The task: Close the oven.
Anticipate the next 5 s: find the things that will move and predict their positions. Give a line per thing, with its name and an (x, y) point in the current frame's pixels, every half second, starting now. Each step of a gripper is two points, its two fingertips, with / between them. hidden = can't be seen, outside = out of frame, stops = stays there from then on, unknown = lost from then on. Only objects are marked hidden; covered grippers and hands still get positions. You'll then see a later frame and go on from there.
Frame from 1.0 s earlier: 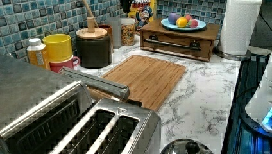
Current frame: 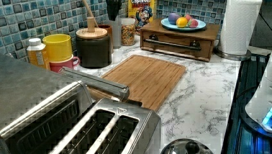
black robot gripper: (112, 20)/(114, 21) (109, 37)/(112, 38) (108, 54)/(110, 55) (106, 69)/(109, 71) (106, 81)/(108, 82) (106, 84)/(109, 85) (102, 83)/(105, 84) (100, 84)/(102, 85) (96, 91)/(99, 93) (97, 91)/(100, 93) (92, 84)/(95, 85)

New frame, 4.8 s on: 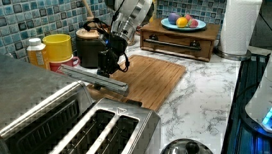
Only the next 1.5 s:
glass oven door with metal handle: (90, 87) (84, 81) (77, 78) (69, 77)
black robot gripper: (95, 88)/(98, 90) (87, 76)/(90, 77) (76, 71)/(80, 72) (65, 69)/(69, 70)

